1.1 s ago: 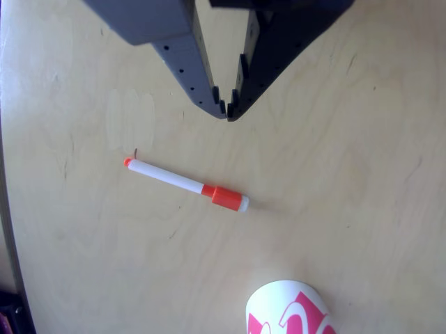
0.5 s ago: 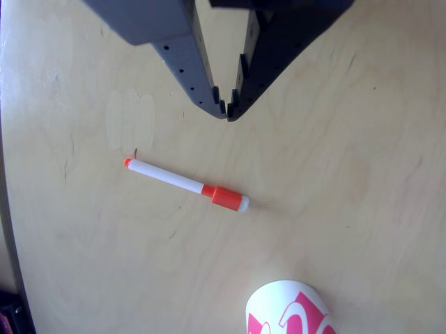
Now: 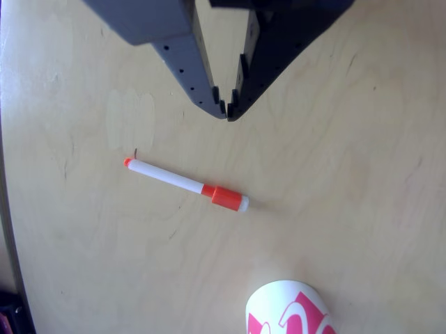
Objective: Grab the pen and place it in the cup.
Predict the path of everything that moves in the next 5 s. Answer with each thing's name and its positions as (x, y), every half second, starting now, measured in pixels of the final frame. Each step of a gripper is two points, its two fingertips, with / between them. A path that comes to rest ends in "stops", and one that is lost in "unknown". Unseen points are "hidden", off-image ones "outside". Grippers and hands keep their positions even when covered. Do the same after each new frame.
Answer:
white marker pen with red cap: (188, 184) (188, 184) (188, 184) (183, 195) (205, 180) (171, 166) (211, 177) (205, 152) (207, 140) (213, 140) (218, 139)
grey and black gripper: (224, 118)/(231, 120) (224, 118)/(231, 120) (224, 118)/(231, 120) (224, 118)/(231, 120) (224, 118)/(231, 120) (190, 122)/(231, 120) (180, 123)/(231, 120) (180, 123)/(231, 120) (181, 123)/(231, 120) (181, 123)/(231, 120) (194, 122)/(231, 120)

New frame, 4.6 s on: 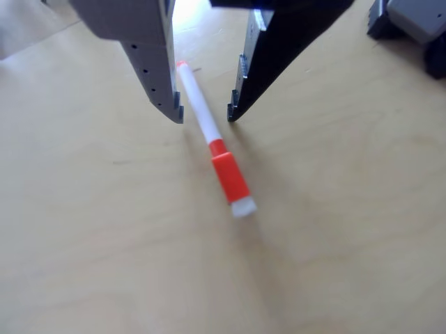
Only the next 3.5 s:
grey and black gripper: (181, 123)/(231, 120) (198, 122)/(231, 120) (211, 120)/(231, 120) stops

